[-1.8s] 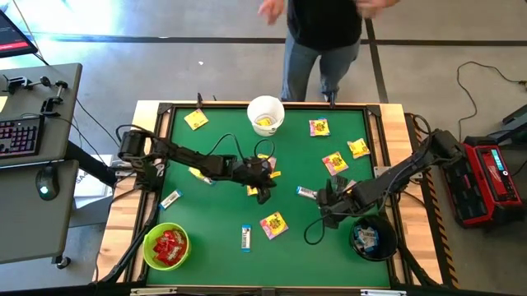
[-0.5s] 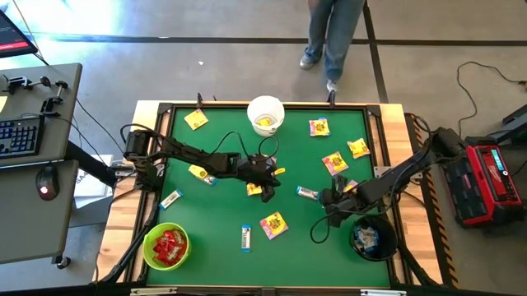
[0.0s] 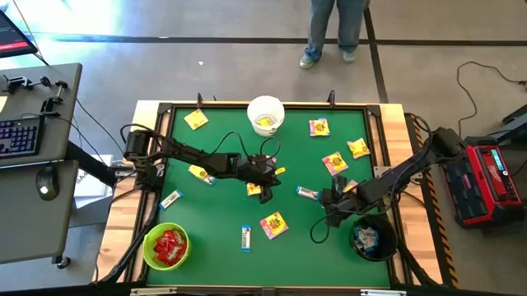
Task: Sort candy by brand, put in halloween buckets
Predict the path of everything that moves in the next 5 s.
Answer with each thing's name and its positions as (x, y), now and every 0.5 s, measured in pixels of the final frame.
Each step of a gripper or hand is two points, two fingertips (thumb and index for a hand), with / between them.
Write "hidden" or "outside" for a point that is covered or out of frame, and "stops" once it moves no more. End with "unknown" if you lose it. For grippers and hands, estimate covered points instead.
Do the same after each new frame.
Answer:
white and blue candy bar: (308, 193) (308, 193) (308, 193) (307, 193) (307, 193) (305, 192) (303, 192) (302, 191) (301, 185) stops
robot's left gripper: (281, 183)/(281, 183) (282, 183)/(282, 183) (288, 187)/(288, 187) stops
robot's right gripper: (322, 201)/(322, 201) (320, 198)/(320, 198) (321, 200)/(323, 191) (319, 198)/(318, 190) (314, 197)/(312, 190) (319, 198)/(316, 191) (309, 197)/(306, 190) (305, 196)/(302, 189) (303, 190)/(302, 186) (305, 183)/(304, 182) (312, 181)/(312, 181)

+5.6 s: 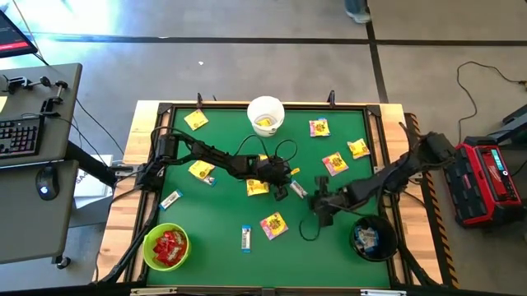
robot's right gripper: (310, 203)/(309, 201) (310, 203)/(308, 194) (308, 198)/(306, 190) (308, 199)/(306, 190) (308, 200)/(306, 191) (307, 199)/(304, 189) stops

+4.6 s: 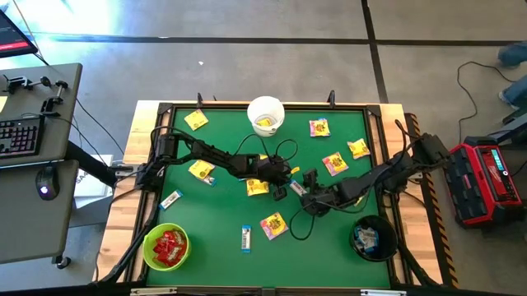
white and blue candy bar: (298, 189) (299, 189) (299, 190) (299, 190) (299, 190) (300, 188) (312, 190) (329, 195) (351, 209) (370, 224) (374, 228)
robot's right gripper: (304, 194)/(301, 184) (310, 199)/(305, 189) (305, 197)/(300, 188) (301, 193)/(297, 184) (298, 190)/(297, 188) (299, 188)/(299, 187) (310, 188)/(309, 187) (327, 190)/(327, 189) (351, 207)/(351, 206) (372, 227)/(372, 226) (376, 229)/(376, 228)

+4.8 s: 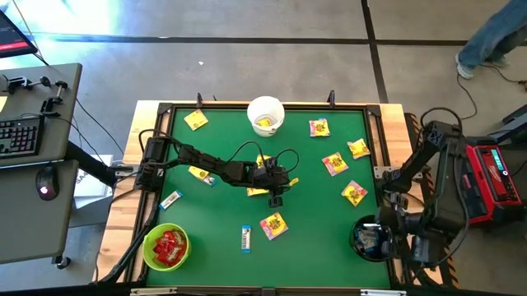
white and blue candy bar: (375, 225) (372, 233) (371, 237) stops
robot's right gripper: (375, 226)/(375, 225) (375, 230)/(376, 227) (378, 232)/(380, 225) (387, 229)/(388, 227) (382, 225)/(382, 225) (378, 223)/(378, 223) (379, 222)/(379, 222) (377, 217)/(377, 217) (374, 213)/(374, 213) (367, 208)/(367, 208) (351, 196)/(351, 196)

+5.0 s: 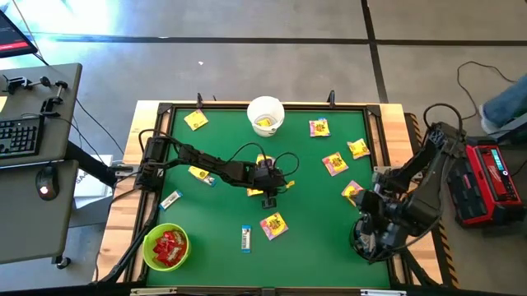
white and blue candy bar: hidden hidden hidden (250, 175) (252, 183) (257, 194) stops
yellow candy packet: (257, 187) (256, 186) (256, 186) (256, 186) (261, 188) (267, 190) (270, 190) (277, 183) stops
robot's left gripper: (279, 183)/(280, 189) (269, 182)/(269, 187) (247, 175)/(247, 178) (244, 162)/(244, 163) (250, 188)/(250, 189) (254, 198)/(254, 199) (251, 199)/(251, 199) (251, 196)/(251, 196) (252, 199)/(252, 199) (257, 204)/(257, 204) (260, 199)/(260, 199)
robot's right gripper: (351, 196)/(351, 196) (325, 195)/(325, 195) (306, 195)/(306, 195) (304, 183)/(304, 183) (302, 192)/(302, 192) (290, 197)/(290, 197) (271, 189)/(271, 189) (283, 178)/(283, 178) (291, 187)/(291, 187) (284, 193)/(284, 193) (284, 195)/(284, 195)

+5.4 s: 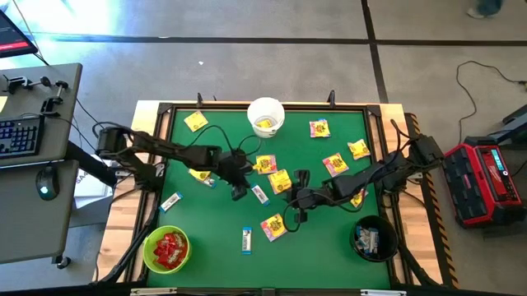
white and blue candy bar: (259, 194) (259, 194) (259, 194) (260, 195) (261, 195) (262, 196) (262, 198) (264, 199) (271, 196) (284, 194) (319, 202)
hand on the left: outside outside outside outside outside outside outside (330, 10)/(325, 12) (309, 33)/(303, 35) (287, 56)/(282, 58) outside
hand on the right: outside outside outside outside outside (474, 15)/(477, 21) (434, 23)/(438, 29) (400, 43)/(403, 49) (375, 56)/(378, 63) (355, 61)/(357, 69) (348, 41)/(351, 48)
robot's left gripper: (250, 188)/(250, 188) (246, 183)/(247, 184) (249, 182)/(249, 182) (252, 185)/(252, 185) (253, 188)/(253, 188) (253, 190)/(253, 190) (253, 193)/(253, 193) (254, 194)/(254, 194) (254, 186)/(254, 188) (257, 179)/(258, 184) (258, 181)/(258, 186)
robot's right gripper: (282, 198)/(283, 192) (277, 200)/(276, 193) (269, 204)/(266, 195) (270, 206)/(266, 196) (269, 206)/(265, 196) (268, 204)/(263, 194) (267, 203)/(262, 193) (264, 200)/(262, 195) (265, 196)/(265, 195) (282, 191)/(282, 190) (319, 197)/(319, 195)

